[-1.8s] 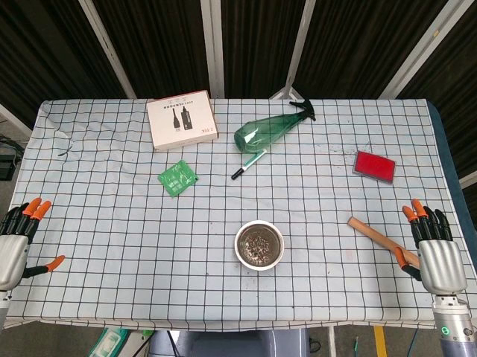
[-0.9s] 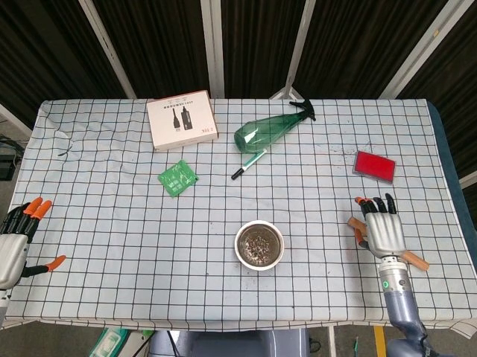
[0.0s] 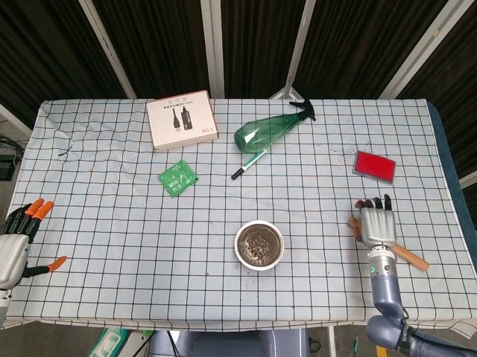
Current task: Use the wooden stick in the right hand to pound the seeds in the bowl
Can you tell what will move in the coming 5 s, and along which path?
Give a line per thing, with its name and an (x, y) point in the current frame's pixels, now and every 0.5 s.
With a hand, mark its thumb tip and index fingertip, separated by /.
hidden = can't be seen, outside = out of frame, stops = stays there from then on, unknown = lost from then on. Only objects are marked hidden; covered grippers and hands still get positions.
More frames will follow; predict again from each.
wooden stick: (388, 243) (388, 243) (388, 243) (388, 243) (387, 242) (384, 241) (379, 239) (369, 237) (360, 232) (356, 225) (356, 220)
right robot hand: (356, 228)/(356, 205) (357, 228)/(359, 208) (359, 230)/(361, 216) (358, 230)/(360, 217) (357, 230)/(359, 218) (356, 230)/(357, 218) (352, 230)/(353, 217) (347, 230)/(349, 215) (346, 224)/(352, 208) (349, 217)/(356, 201) (353, 211)/(363, 193)

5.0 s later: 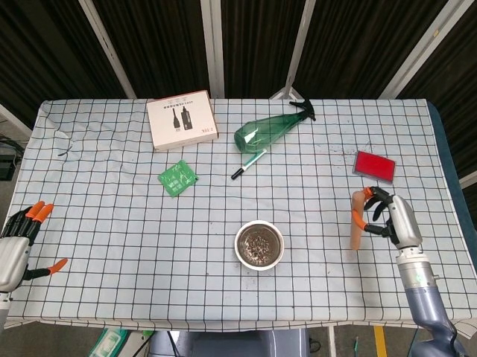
wooden stick: (356, 220) (356, 210) (343, 207) (315, 216) (294, 224) (277, 229) (274, 231) (271, 232) (273, 229) (276, 232) (276, 232)
right robot hand: (353, 211)/(363, 193) (358, 204)/(367, 186) (348, 205)/(349, 191) (321, 215)/(318, 202) (299, 223)/(296, 209) (280, 228)/(278, 215) (276, 230)/(274, 217) (272, 232)/(271, 219) (276, 230)/(274, 216) stops

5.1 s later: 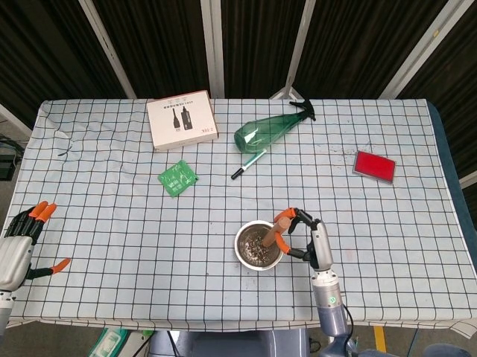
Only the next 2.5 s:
wooden stick: (276, 232) (274, 235) (278, 233) (296, 217) (352, 209) (368, 217)
right robot hand: (277, 233)/(275, 220) (274, 236)/(272, 223) (277, 235)/(276, 222) (294, 221)/(294, 208) (344, 194)/(349, 191) (361, 194)/(365, 193)

